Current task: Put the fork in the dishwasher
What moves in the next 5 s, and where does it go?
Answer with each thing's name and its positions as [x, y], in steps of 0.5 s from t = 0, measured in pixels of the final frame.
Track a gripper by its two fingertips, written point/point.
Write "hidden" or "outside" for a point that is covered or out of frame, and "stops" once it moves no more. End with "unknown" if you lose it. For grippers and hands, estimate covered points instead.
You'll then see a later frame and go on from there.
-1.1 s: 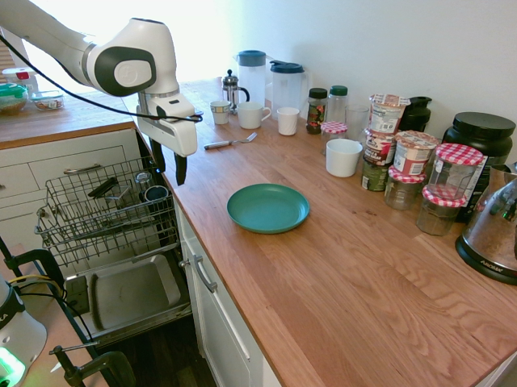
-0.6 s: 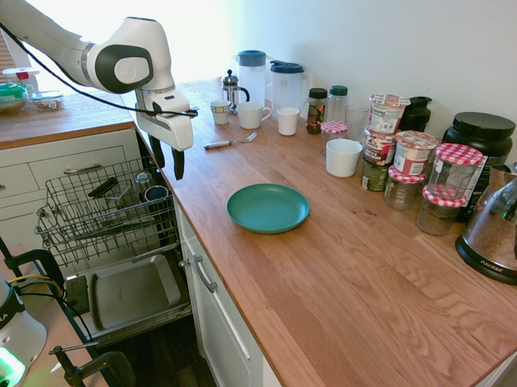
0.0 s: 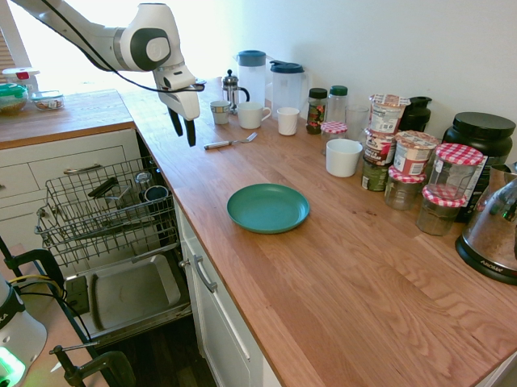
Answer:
metal fork: [230, 143] [230, 143] [230, 143] [230, 143] [230, 143] [230, 143] [232, 143] [234, 144] [207, 138] [177, 132] [148, 130]
gripper: [193, 145]/[182, 136] [212, 135]/[203, 125] [224, 138]/[220, 128] [230, 145]/[226, 135] [232, 146]/[227, 137] [231, 147]/[227, 139] [231, 146]/[230, 142] [232, 145]/[232, 144] [228, 132]/[228, 131] [187, 126]/[187, 125] [148, 130]/[148, 129]

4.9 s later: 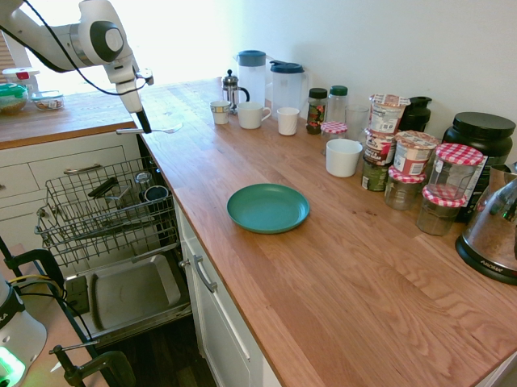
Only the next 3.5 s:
metal fork: [149, 131] [134, 133] [111, 151] [96, 183] [98, 205] [105, 217] [108, 221] [111, 224]
gripper: [152, 130]/[151, 129] [139, 128]/[139, 128] [108, 154]/[108, 153] [85, 183]/[85, 182] [96, 207]/[96, 206] [107, 218]/[106, 217] [111, 221]/[111, 220] [112, 221]/[111, 219]

